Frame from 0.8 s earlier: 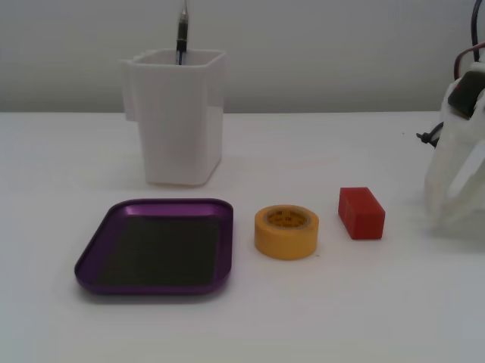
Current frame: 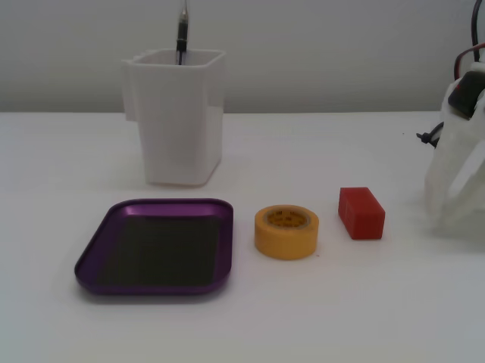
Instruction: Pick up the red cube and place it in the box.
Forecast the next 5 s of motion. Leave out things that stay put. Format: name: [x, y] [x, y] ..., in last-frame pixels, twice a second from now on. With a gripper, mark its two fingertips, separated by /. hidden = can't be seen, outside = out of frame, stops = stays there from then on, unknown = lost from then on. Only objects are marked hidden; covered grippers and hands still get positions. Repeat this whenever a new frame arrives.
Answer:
red block: [361, 213] [361, 213] [361, 213] [361, 213] [361, 213] [360, 190] [357, 150] [276, 118] [168, 188] [179, 219] [174, 221]
gripper: [453, 234]/[451, 233] [398, 172]/[396, 171] [392, 158]/[358, 140] [387, 189]/[337, 190] [378, 213]/[327, 215] [381, 231]/[338, 231] [355, 165]/[344, 164] [262, 142]/[250, 136] [174, 208]/[164, 204] [187, 234]/[175, 230] [188, 64]/[153, 46]

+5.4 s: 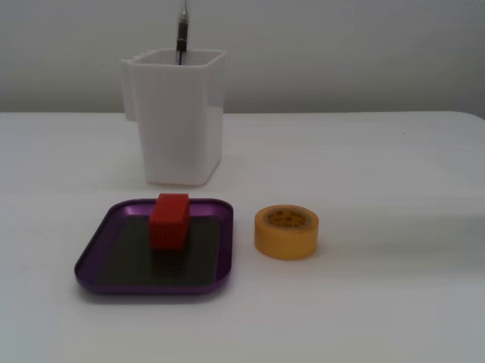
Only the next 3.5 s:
gripper: outside outside [414, 152]/[389, 134] [435, 234]/[410, 221] [439, 234]/[432, 231] stops

